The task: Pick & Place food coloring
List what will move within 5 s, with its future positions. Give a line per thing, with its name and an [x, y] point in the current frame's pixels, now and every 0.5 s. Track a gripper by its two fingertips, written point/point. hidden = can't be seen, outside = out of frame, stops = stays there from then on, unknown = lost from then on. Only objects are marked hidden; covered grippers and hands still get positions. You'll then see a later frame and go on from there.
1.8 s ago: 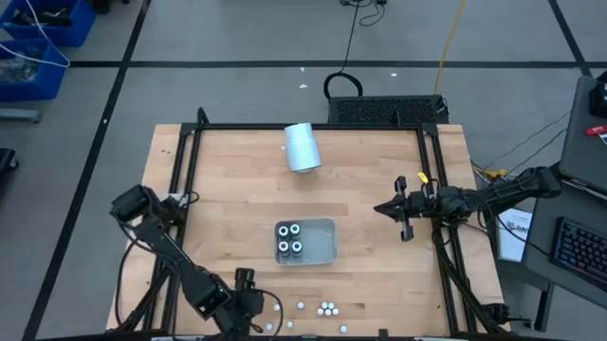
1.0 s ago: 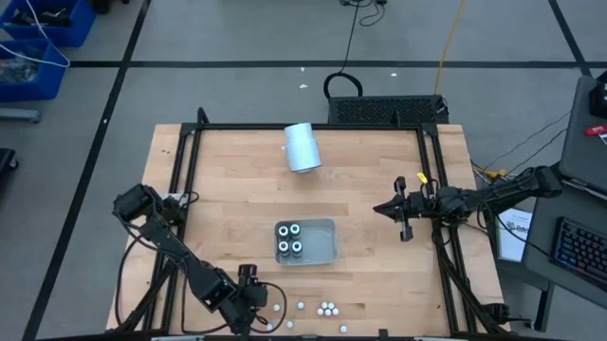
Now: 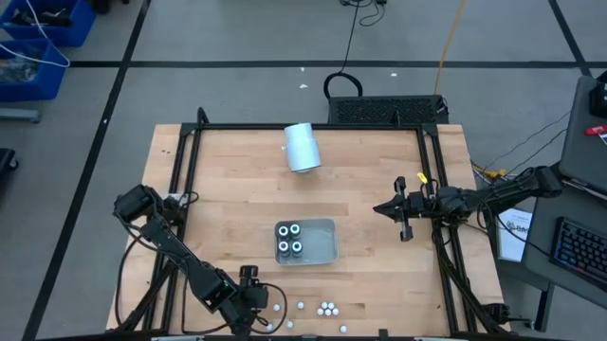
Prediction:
robot's left gripper: [264, 295]/[261, 311] [264, 295]/[263, 311] [264, 300]/[262, 316] [263, 299]/[261, 315] [263, 299]/[261, 314] [262, 305]/[261, 311] [262, 296]/[260, 303] [276, 266]/[276, 273] [319, 252]/[318, 258] [327, 239]/[326, 245] [329, 237]/[329, 242]

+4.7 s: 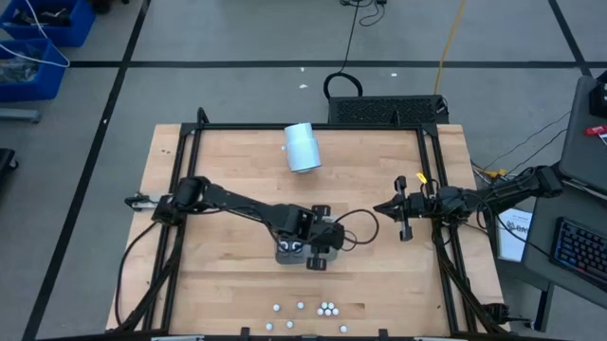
robot's left gripper: [331, 236]/[331, 241] [329, 237]/[329, 242] [327, 238]/[327, 242] [327, 237]/[326, 242] [327, 239]/[326, 247] [330, 232]/[329, 247] [286, 220]/[285, 237] [250, 208]/[253, 226] [245, 211]/[246, 222] [237, 223]/[237, 223] [235, 225]/[234, 225]

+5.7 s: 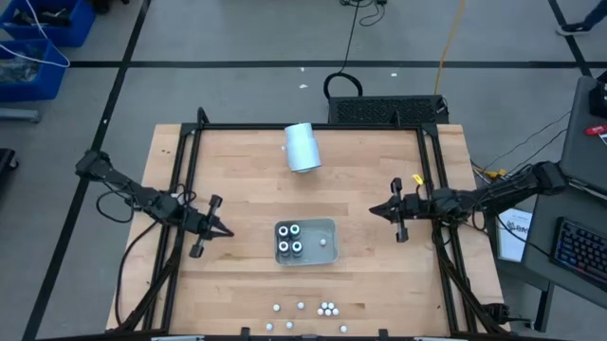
robot's left gripper: [235, 236]/[235, 236] [238, 229]/[237, 229] [236, 224]/[235, 227] stops
robot's right gripper: [369, 209]/[369, 209] [367, 210]/[367, 210] [367, 210]/[367, 210] [367, 210]/[367, 210] [366, 212]/[366, 212] [355, 254]/[355, 254] [342, 319]/[342, 319] [341, 332]/[340, 328] stops

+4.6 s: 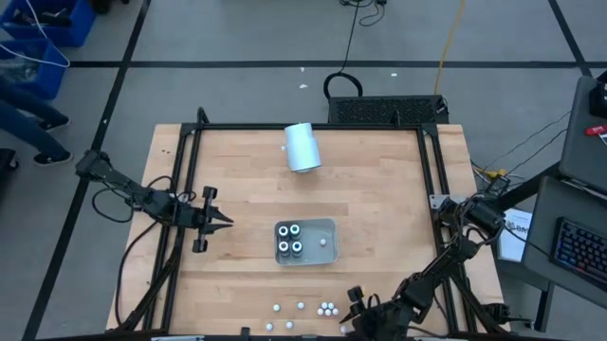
small white ball: [343, 329] [343, 329] [343, 329] [343, 328] [344, 328] [347, 322] [359, 288] [371, 255] [370, 237] [347, 238] [320, 249]
robot's right gripper: [344, 335]/[340, 324] [343, 335]/[339, 325] [342, 335]/[339, 324] [341, 333]/[338, 323] [340, 330]/[339, 326] [341, 333]/[340, 329] [353, 314]/[352, 311] [371, 255]/[370, 252] [373, 233]/[373, 230] [351, 233]/[351, 230] [315, 250]/[315, 246]

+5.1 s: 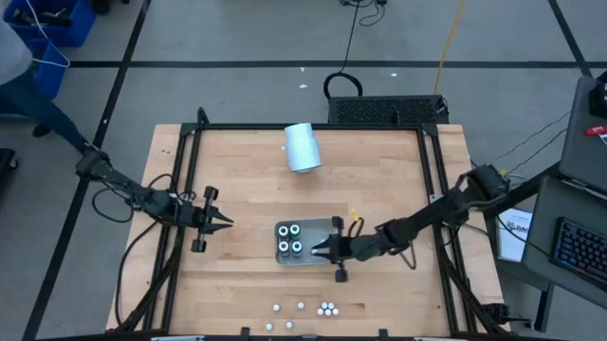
robot's right gripper: [312, 252]/[312, 249] [307, 247]/[308, 244] [308, 246]/[308, 243] [305, 246]/[305, 243] [305, 247]/[305, 244] [305, 248]/[306, 243] [305, 248]/[305, 240] [321, 246]/[321, 242] [364, 225]/[364, 225] [380, 217]/[380, 217] [378, 227]/[378, 227]

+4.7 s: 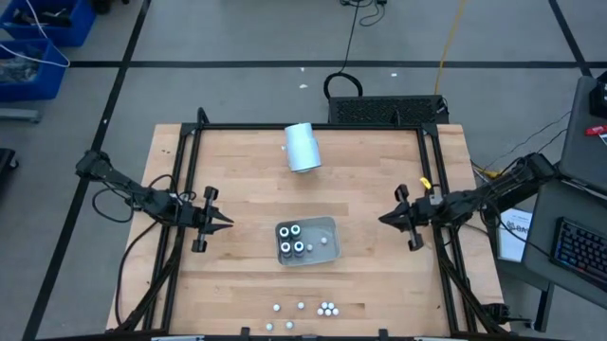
robot's left gripper: [235, 223]/[234, 226] [235, 224]/[234, 227] [234, 222]/[233, 225] [245, 242]/[245, 243] [276, 303]/[274, 308] [283, 309]/[277, 323] [281, 297]/[275, 314] [282, 301]/[276, 315] [282, 303]/[277, 316] [282, 305]/[278, 313] [280, 302]/[277, 306]
robot's right gripper: [379, 219]/[379, 219] [378, 231]/[378, 231] stops

